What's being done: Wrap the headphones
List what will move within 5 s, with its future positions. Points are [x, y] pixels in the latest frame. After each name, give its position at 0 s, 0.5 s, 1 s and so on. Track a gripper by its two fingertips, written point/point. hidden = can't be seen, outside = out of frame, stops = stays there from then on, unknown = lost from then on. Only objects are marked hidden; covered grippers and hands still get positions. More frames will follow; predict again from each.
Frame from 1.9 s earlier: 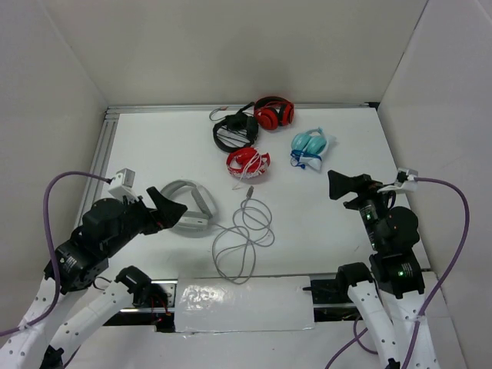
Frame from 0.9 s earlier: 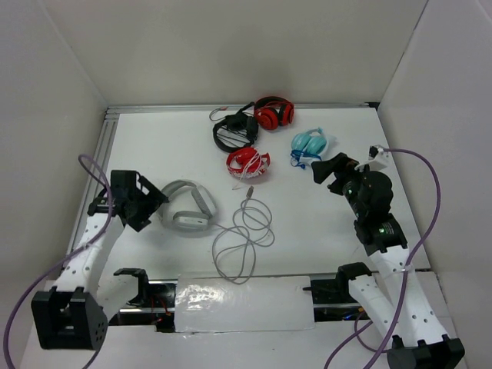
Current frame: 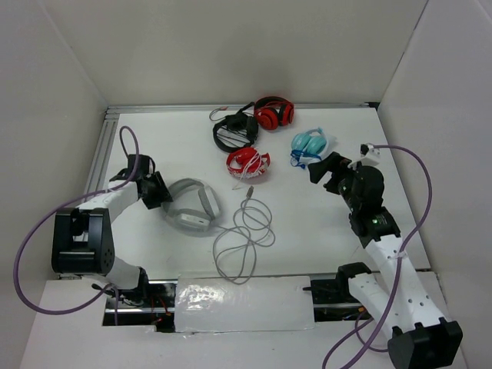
white headphones with grey cable: [191, 205] [198, 198] [196, 155] [204, 100] [194, 94] [188, 97] [189, 109] [211, 140] [227, 169] [234, 185] [237, 192]
robot's left gripper: [162, 204]/[171, 199] [170, 203]/[170, 203] [161, 156]/[161, 156] [165, 108]/[165, 108] [158, 96]/[158, 96] [147, 103]/[147, 103] [150, 114]/[150, 114] [178, 143]/[178, 143] [196, 180]/[196, 180] [200, 184]/[200, 184] [196, 177]/[220, 180]
robot's right gripper: [310, 165]/[332, 173] [318, 162]/[340, 171] [292, 179]/[313, 174] [252, 203]/[268, 187] [238, 172]/[240, 171] [347, 141]/[349, 142] [299, 169]/[326, 171] [257, 166]/[283, 150] [229, 170]/[254, 151] [246, 166]/[254, 162] [243, 174]/[253, 164]

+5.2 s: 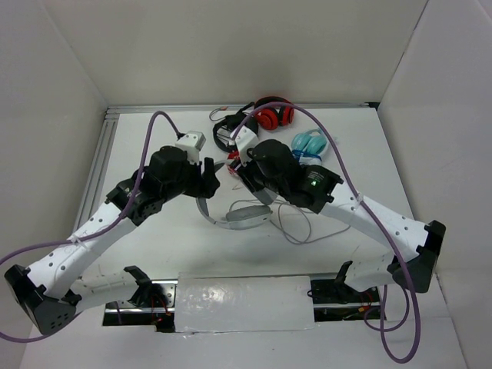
white headphones with grey cable: [238, 196] [242, 197] [242, 195] [241, 196] [229, 169] [210, 118] [201, 101] [207, 126] [214, 131] [220, 148] [233, 181]
robot's left gripper: [200, 178]/[219, 183] [204, 196]/[214, 198] [204, 197]/[213, 198] [202, 193]/[204, 194] [200, 189]/[204, 190] [171, 129]/[175, 128] [164, 88]/[168, 88] [176, 98]/[179, 100] [195, 139]/[198, 139] [187, 148]/[190, 147] [207, 171]/[209, 172]
robot's right gripper: [242, 174]/[251, 163] [245, 171]/[255, 160] [246, 173]/[254, 163] [245, 174]/[254, 163] [230, 188]/[248, 161] [267, 180]/[293, 157] [264, 180]/[287, 163] [263, 192]/[263, 192] [284, 188]/[284, 188] [271, 215]/[271, 215] [239, 194]/[239, 194]

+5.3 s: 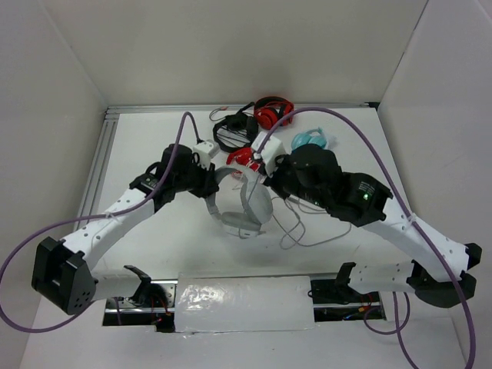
white headphones with grey cable: [241, 203] [254, 229] [260, 236] [266, 205] [268, 153] [239, 110] [162, 84] [165, 92] [212, 129] [249, 187] [257, 209]
robot's left gripper: [216, 186]/[219, 188] [236, 205]/[238, 208] [242, 209]/[244, 212] [244, 168]/[246, 171] [245, 118]/[248, 121] [191, 75]/[195, 75] [126, 97]/[129, 95] [132, 106]/[135, 105] [182, 133]/[184, 133] [227, 170]/[229, 172] [229, 178]/[231, 180]
robot's right gripper: [263, 173]/[263, 173] [272, 144]/[272, 144] [261, 147]/[261, 147] [250, 172]/[254, 168] [224, 179]/[229, 171] [242, 234]/[242, 234] [265, 224]/[265, 224] [270, 207]/[270, 207] [252, 133]/[252, 133] [282, 89]/[282, 89] [289, 116]/[289, 116]

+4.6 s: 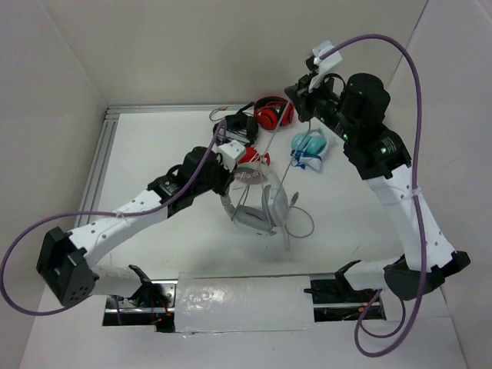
white headphones with grey cable: [256, 199] [257, 212] [261, 182] [262, 146] [243, 81] [212, 70] [194, 74] [194, 96] [224, 151] [247, 194] [239, 189]
robot's left gripper: [230, 174]/[233, 176] [230, 180]/[233, 182] [232, 148]/[235, 151] [219, 103]/[223, 106] [184, 48]/[190, 50] [163, 58]/[167, 57] [149, 85]/[152, 84] [147, 99]/[151, 98] [187, 137]/[190, 138] [237, 195]/[239, 197] [216, 191]/[219, 193]
robot's right gripper: [286, 88]/[286, 88] [284, 124]/[284, 124] [235, 160]/[236, 157] [212, 185]/[213, 181] [204, 196]/[205, 192] [254, 232]/[254, 232] [263, 224]/[263, 224] [285, 188]/[285, 188] [291, 130]/[291, 130] [280, 92]/[280, 92] [306, 105]/[306, 105]

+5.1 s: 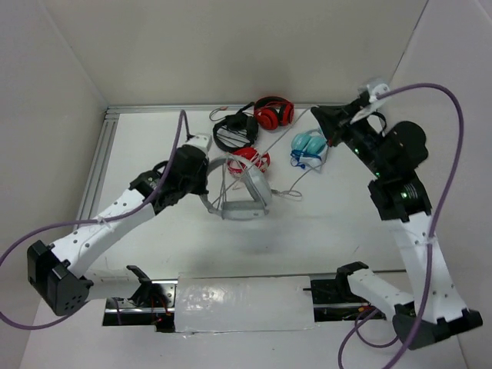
white headphones with grey cable: [238, 188] [221, 158] [153, 97] [179, 113] [212, 137] [250, 202] [268, 224] [257, 222] [272, 198] [281, 141] [254, 72]
robot's left gripper: [203, 180]/[206, 181] [184, 163]/[187, 162] [127, 116]/[130, 114] [127, 125]/[129, 123] [185, 145]/[188, 144] [219, 187]/[222, 188] [234, 194]/[237, 196] [232, 190]/[234, 193] [246, 158]/[249, 161] [240, 94]/[244, 97] [211, 38]/[216, 40]
robot's right gripper: [314, 106]/[314, 106] [321, 113]/[321, 113] [330, 153]/[330, 153] [316, 155]/[316, 155] [251, 160]/[251, 160] [284, 98]/[284, 98] [319, 107]/[319, 107] [301, 120]/[301, 120] [256, 163]/[257, 162] [234, 185]/[235, 181] [234, 233]/[234, 233]

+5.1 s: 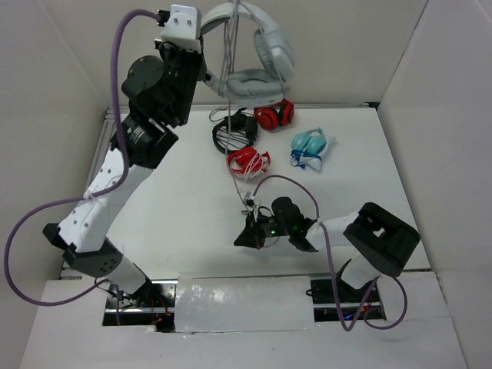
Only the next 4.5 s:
white headphones with grey cable: [248, 57] [224, 83] [219, 138] [243, 190] [255, 216] [261, 215] [268, 203] [271, 176] [265, 129] [246, 141]
robot's left gripper: [197, 35]/[202, 36] [185, 81]/[188, 81] [183, 135]/[186, 135] [211, 172]/[214, 173] [225, 190]/[228, 192] [233, 192]/[235, 195] [244, 138]/[247, 142] [240, 128]/[243, 132] [230, 105]/[234, 106] [206, 137]/[209, 136]
robot's right gripper: [234, 242]/[234, 242] [231, 246]/[231, 246] [259, 188]/[259, 188] [296, 122]/[296, 122] [308, 120]/[308, 120] [279, 157]/[279, 157] [245, 178]/[247, 175] [227, 193]/[229, 190] [218, 234]/[218, 234] [221, 243]/[221, 243]

